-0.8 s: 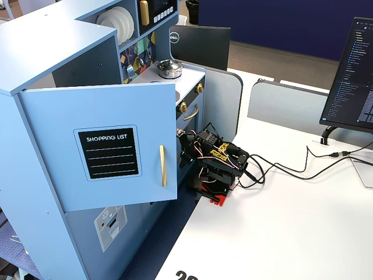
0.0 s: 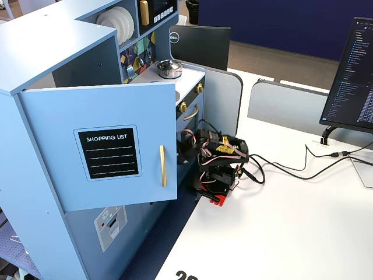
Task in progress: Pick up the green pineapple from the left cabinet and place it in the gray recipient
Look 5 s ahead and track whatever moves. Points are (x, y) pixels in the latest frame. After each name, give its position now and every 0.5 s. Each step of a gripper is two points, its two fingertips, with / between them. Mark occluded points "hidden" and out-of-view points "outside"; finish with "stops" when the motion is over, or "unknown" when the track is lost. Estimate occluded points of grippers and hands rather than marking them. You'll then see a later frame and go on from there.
green toy pineapple: hidden hidden hidden hidden hidden hidden hidden hidden (161, 88) (143, 86) hidden
black robot gripper: (160, 162)/(163, 166) (148, 154)/(151, 162) (135, 146)/(139, 159) (125, 145)/(129, 158) (116, 144)/(120, 157) (115, 144)/(118, 154) (136, 131)/(137, 140) (159, 111)/(158, 120) (161, 87)/(157, 94) (146, 84)/(140, 91) (147, 87)/(140, 97)

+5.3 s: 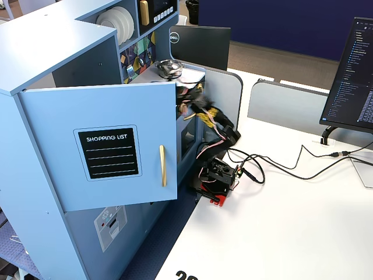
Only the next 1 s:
black robot gripper: (153, 91)/(146, 101) (163, 123)/(160, 130) (173, 156)/(174, 158)

